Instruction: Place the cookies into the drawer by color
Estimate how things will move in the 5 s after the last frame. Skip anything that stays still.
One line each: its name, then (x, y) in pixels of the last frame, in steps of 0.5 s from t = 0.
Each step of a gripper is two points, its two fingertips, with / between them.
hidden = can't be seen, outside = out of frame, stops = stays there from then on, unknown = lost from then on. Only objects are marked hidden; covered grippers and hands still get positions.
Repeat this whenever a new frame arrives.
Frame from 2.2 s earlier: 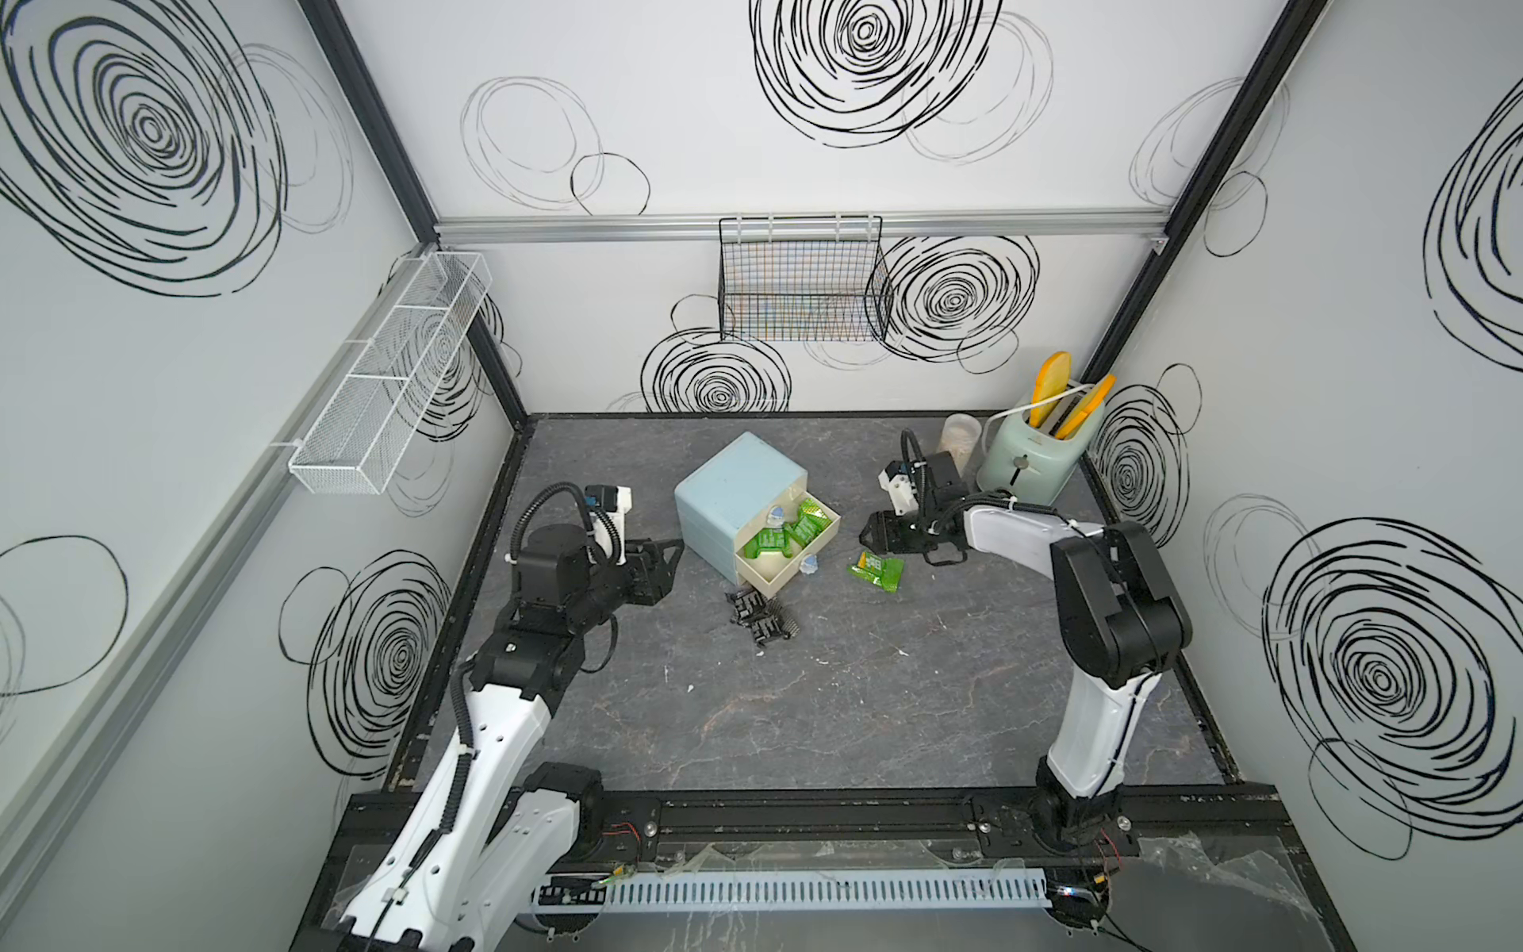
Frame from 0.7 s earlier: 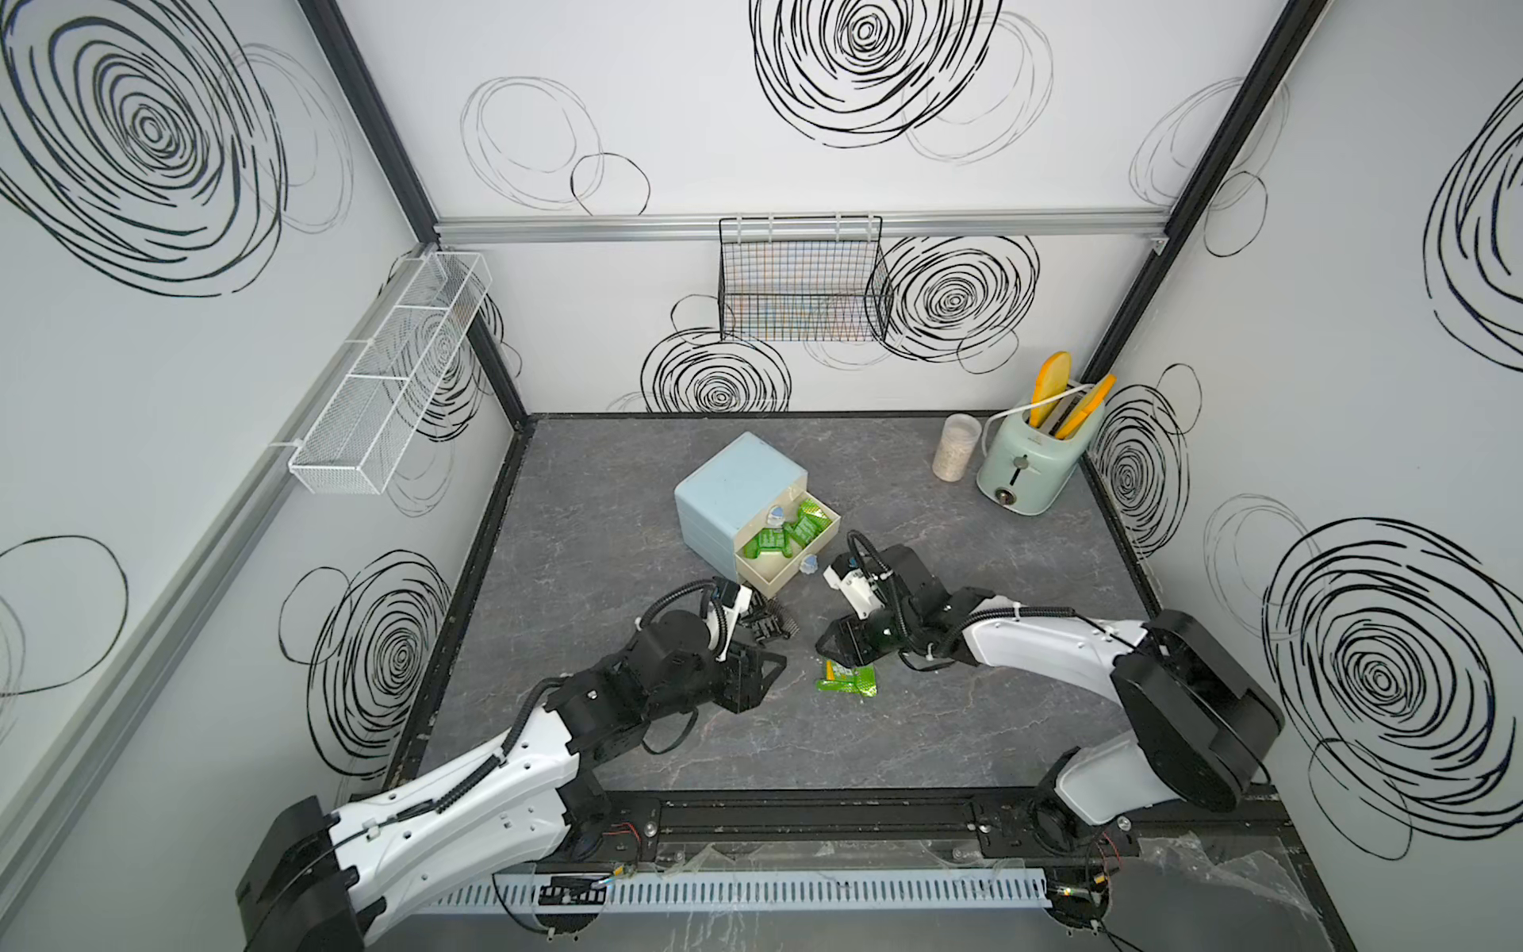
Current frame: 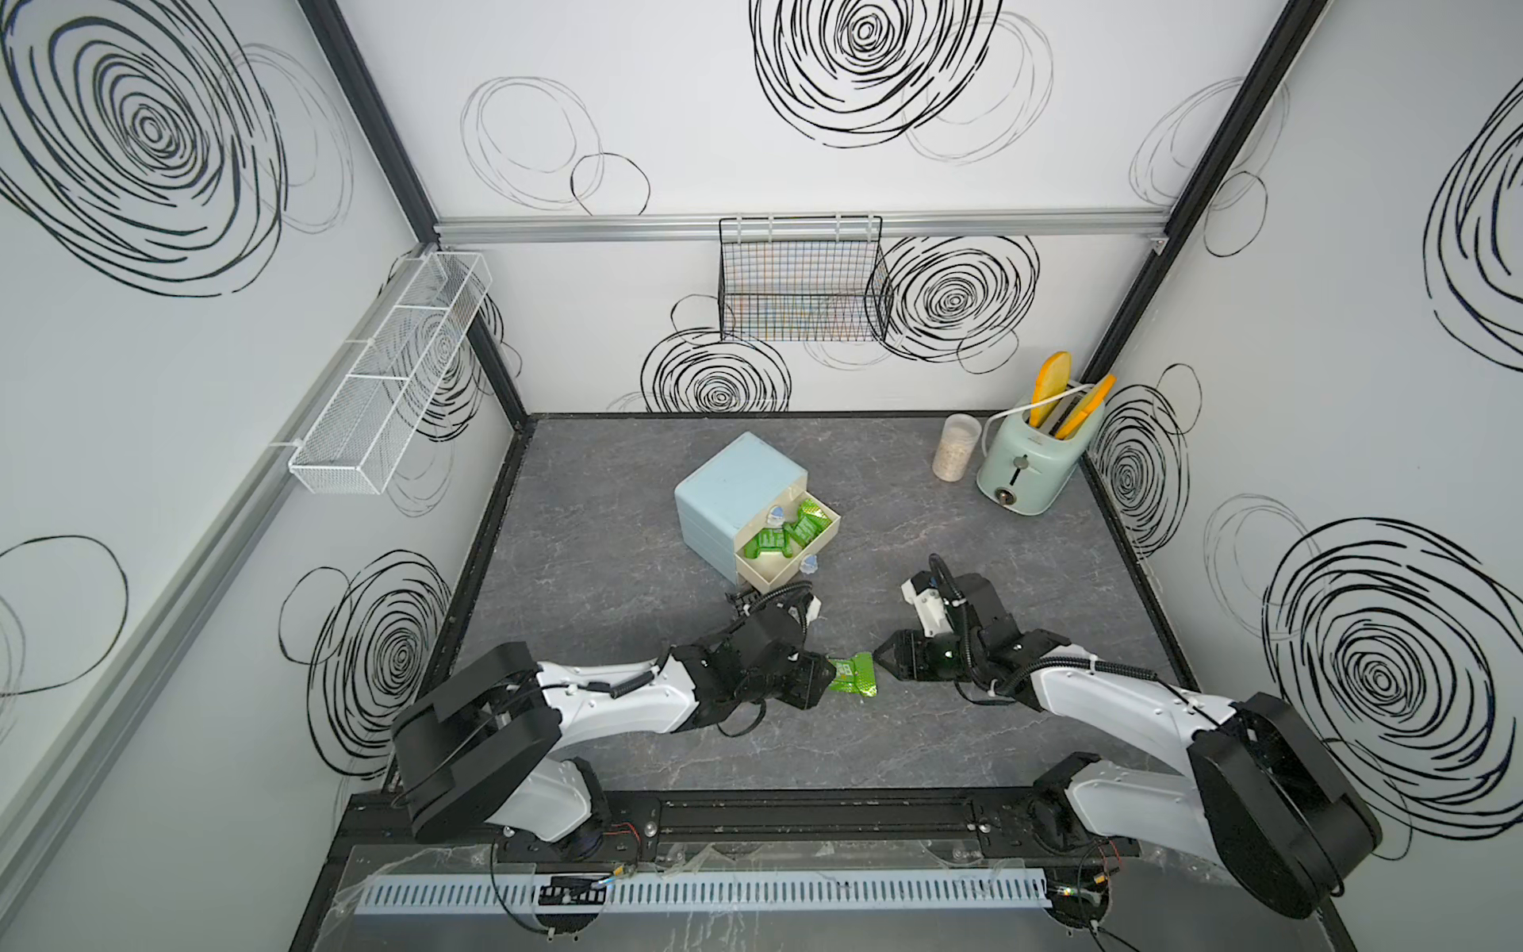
green cookie packet: (852, 676) (853, 675) (854, 674) (854, 673) (856, 665) (863, 622) (862, 558) (818, 539) (797, 545) (782, 545) (778, 548)
left gripper: (838, 669)/(823, 693) (840, 667)/(830, 685) (840, 669)/(833, 681) (840, 665)/(831, 678) (836, 634)/(821, 660) (759, 561)/(749, 590) (694, 536)/(684, 567) stops
right gripper: (873, 654)/(883, 671) (869, 662)/(877, 677) (863, 668)/(870, 679) (862, 671)/(867, 680) (868, 667)/(872, 675) (869, 626)/(874, 634) (868, 563)/(873, 570) (830, 543)/(834, 550) (807, 545)/(811, 552) (791, 545)/(796, 553) (788, 546)/(793, 555)

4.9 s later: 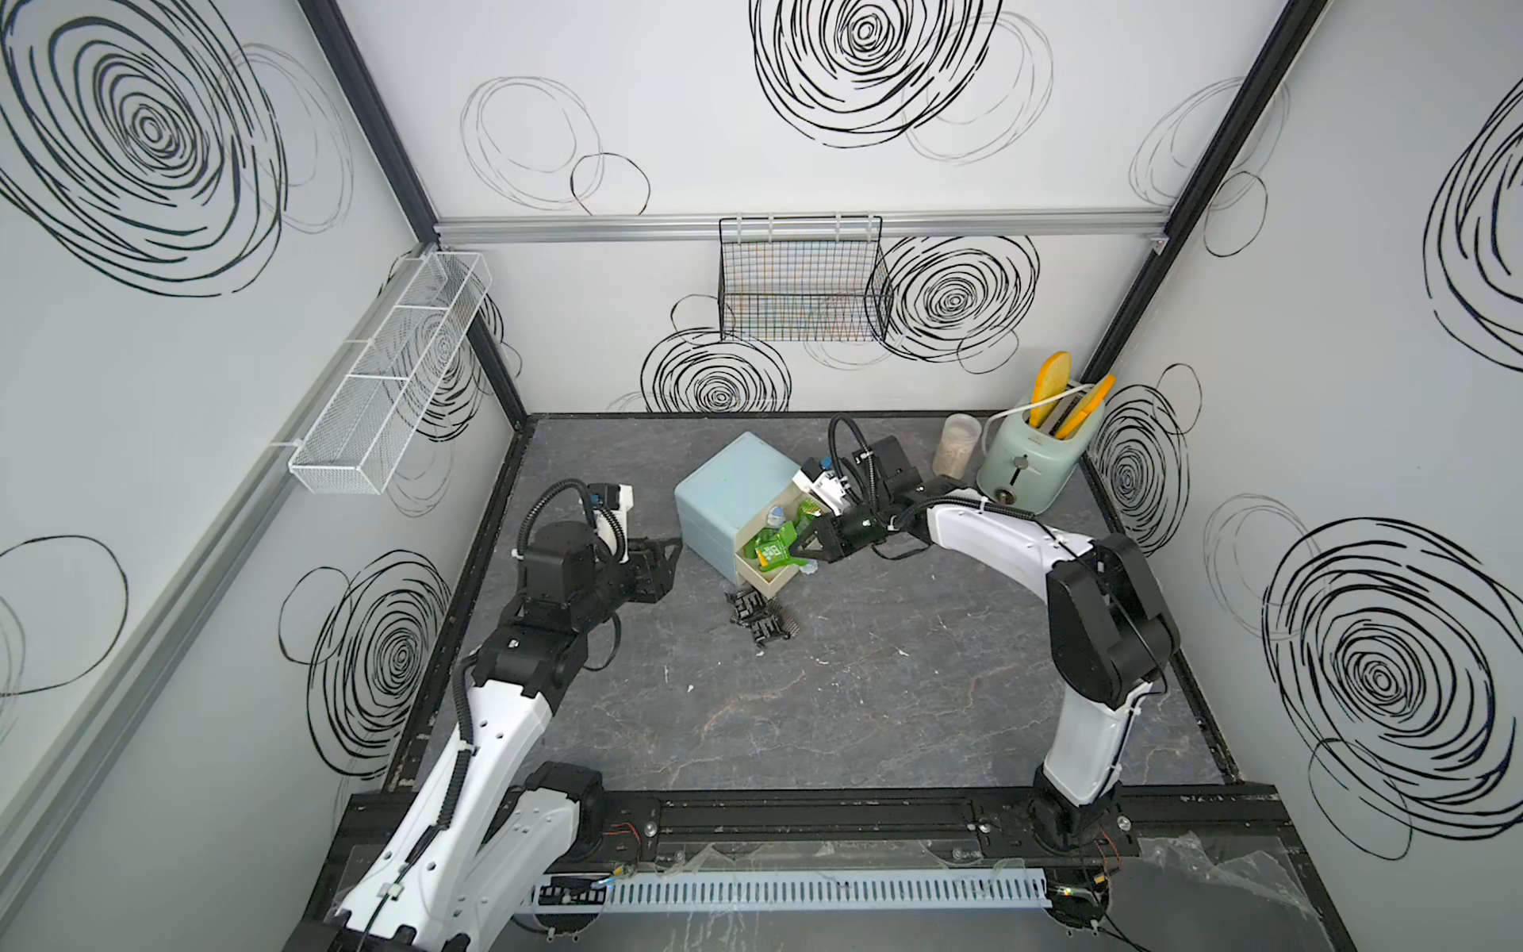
left gripper: (683, 540)/(676, 569) (683, 540)/(676, 569) (683, 540)/(676, 569) (683, 540)/(676, 569) (690, 524)/(683, 555) (693, 459)/(690, 486) (710, 455)/(706, 480) stops
right gripper: (788, 547)/(792, 555) (788, 543)/(795, 555) (785, 524)/(795, 540) (788, 519)/(797, 535) (811, 509)/(823, 528) (830, 562)/(842, 576) (821, 582)/(832, 594) (809, 576)/(819, 588) (799, 566)/(809, 578) stops

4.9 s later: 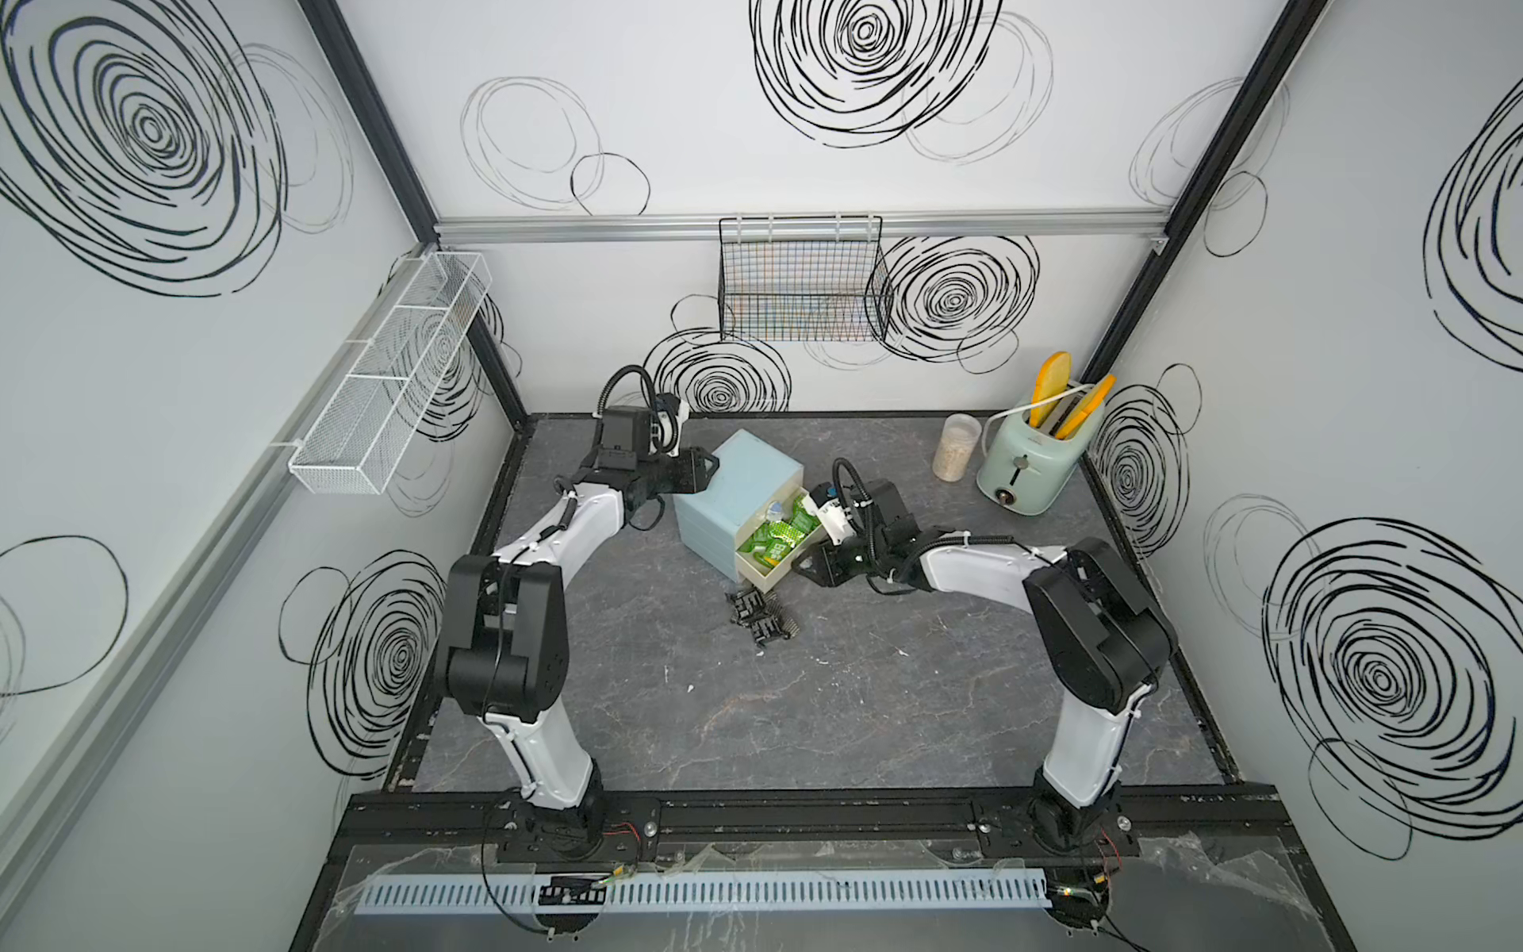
cream drawer with green packets: (778, 538) (776, 534) (772, 530) (763, 524) stops
right gripper: (792, 562)/(802, 574) (789, 558)/(799, 570) (785, 553)/(794, 565) (777, 544)/(787, 556) (769, 537)/(779, 549) (763, 532)/(772, 544) (757, 538)/(769, 552) (781, 560)/(793, 574) (775, 558)/(787, 573) stops

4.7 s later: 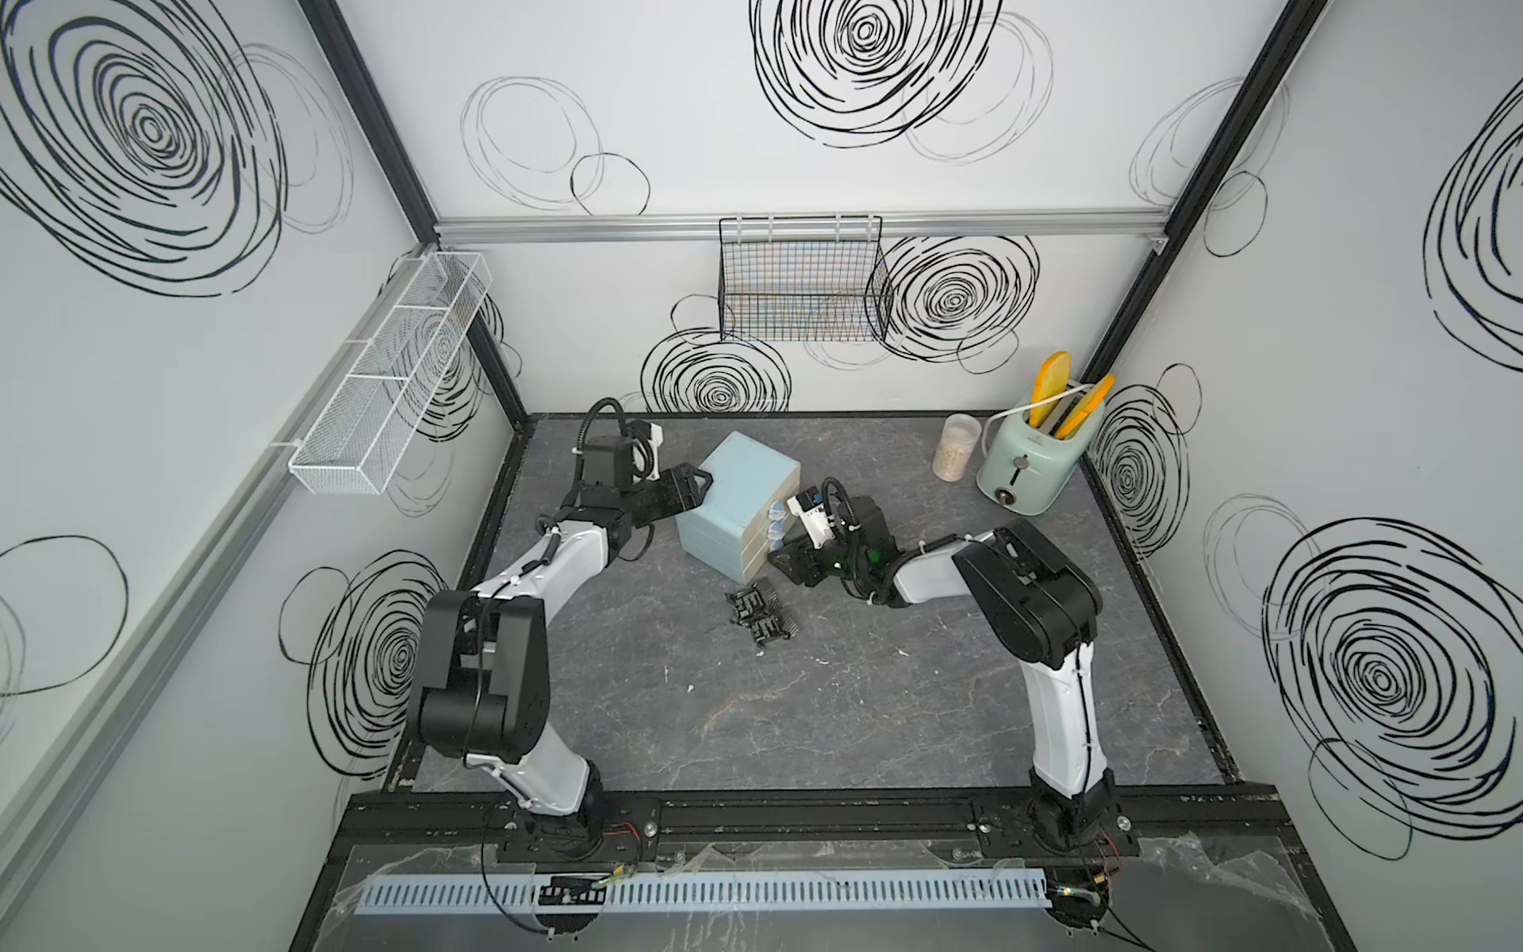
right gripper: (766, 555)/(778, 569) (766, 552)/(776, 564) (768, 550)/(776, 560) (774, 555)/(780, 565) (773, 557)/(779, 566) (769, 557)/(776, 566) (765, 554)/(772, 563) (774, 546)/(779, 556) (781, 545)/(785, 554) (788, 552)/(792, 559) (801, 560)/(806, 567)

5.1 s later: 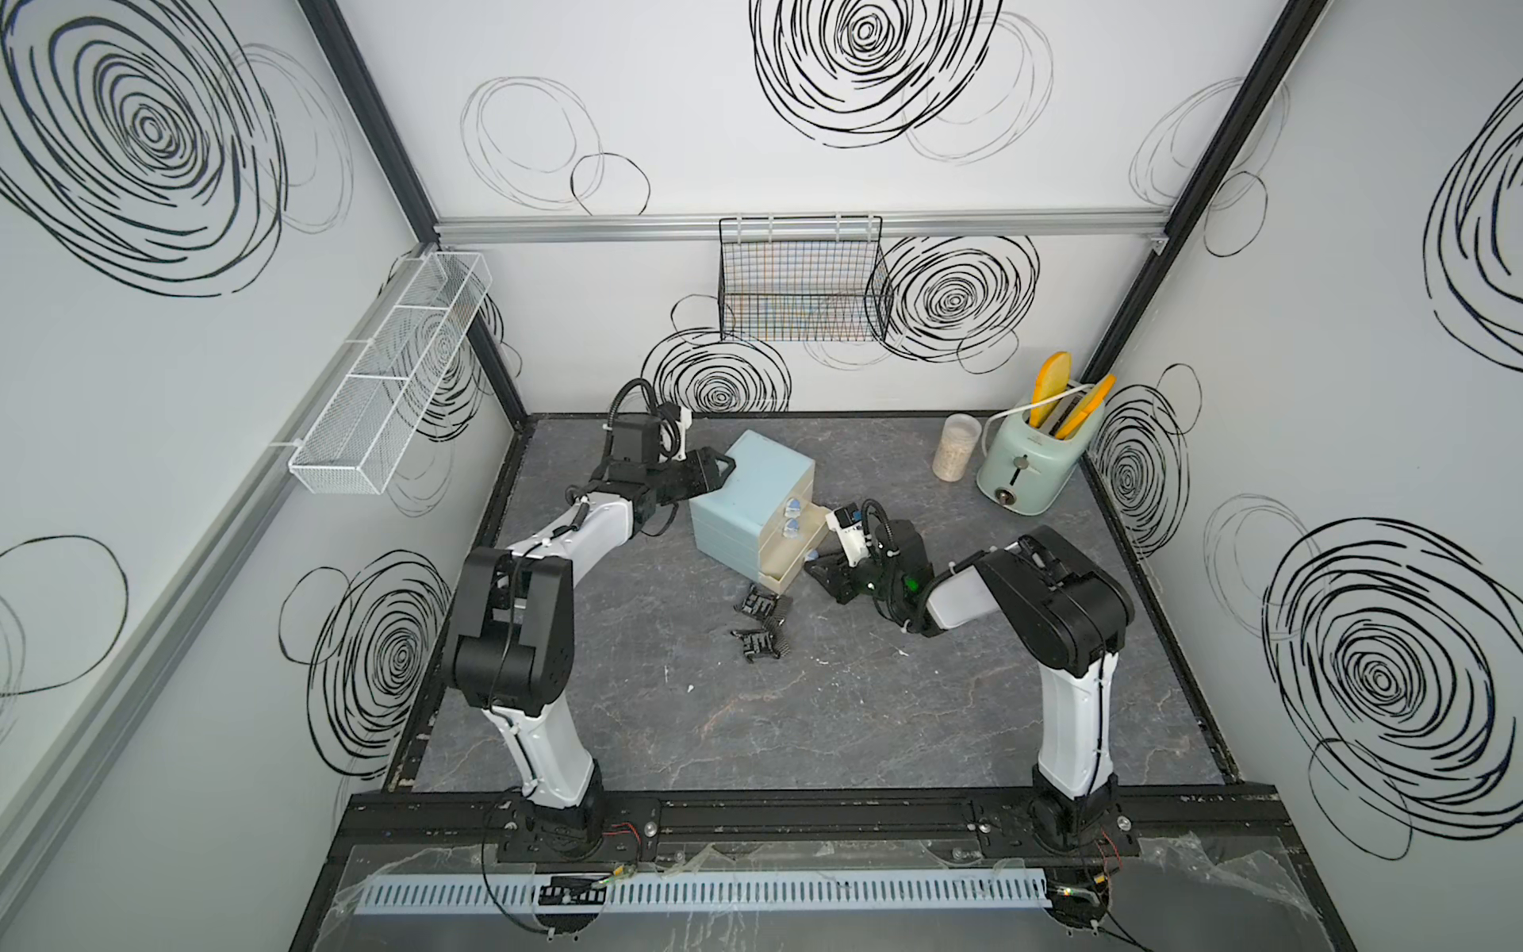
black cookie packet: (757, 643) (753, 649) (752, 651) (752, 652) (752, 652) (752, 652) (753, 652) (763, 655) (771, 659) (784, 664) (791, 668)
left gripper: (735, 459)/(726, 478) (737, 461)/(727, 478) (738, 462)/(728, 480) (727, 468)/(719, 491) (715, 501)/(710, 529) (738, 606)/(731, 635) (773, 638)/(766, 665) (785, 645)/(777, 670) (790, 651)/(781, 674) stops
right gripper: (804, 562)/(809, 569) (814, 571)/(819, 579) (821, 579)/(826, 587) (825, 586)/(832, 596) (830, 595)/(840, 607) (842, 608)/(852, 623) (852, 626)/(861, 640) (851, 629)/(861, 643) (850, 633)/(860, 648) (842, 642)/(852, 656) (831, 652)/(843, 665)

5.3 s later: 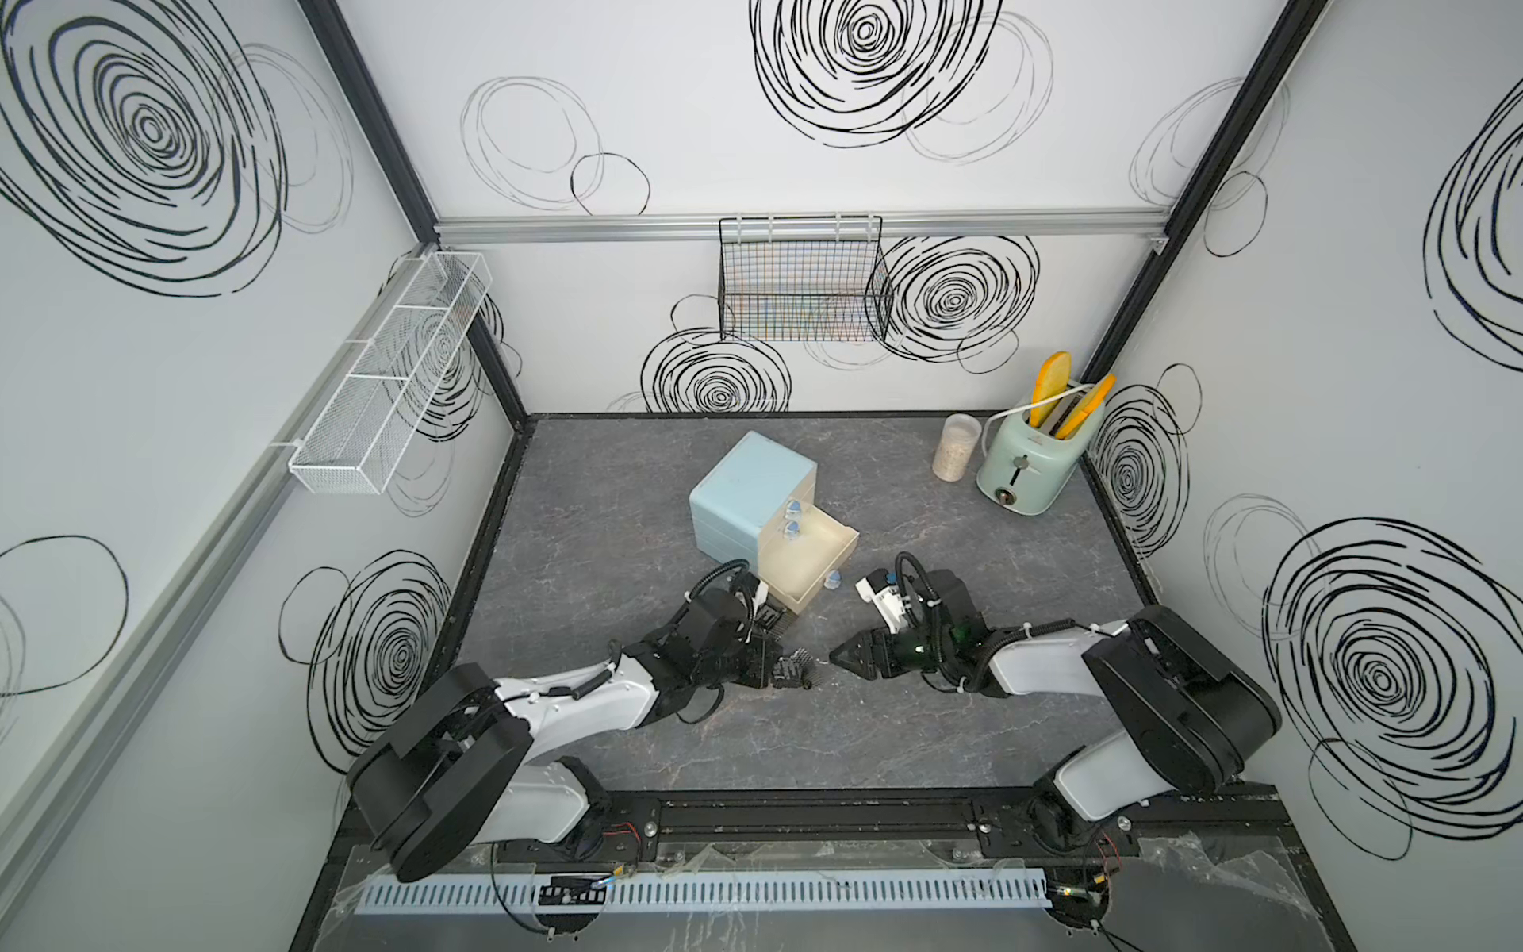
black cookie packet: (790, 669) (790, 657) (790, 656) (790, 654) (789, 659) (786, 646) (794, 595) (798, 571) stops
left gripper: (778, 659)/(776, 674) (776, 650)/(773, 664) (777, 646)/(773, 662) (778, 643)/(773, 659) (784, 634)/(775, 658) (779, 609)/(769, 640) (735, 555)/(726, 588) (707, 539)/(698, 570) stops
right gripper: (828, 654)/(840, 666) (819, 652)/(828, 664) (811, 643)/(822, 658) (804, 633)/(816, 652) (798, 642)/(806, 657) (796, 630)/(801, 641) (804, 576)/(809, 588) (808, 552)/(812, 564) stops

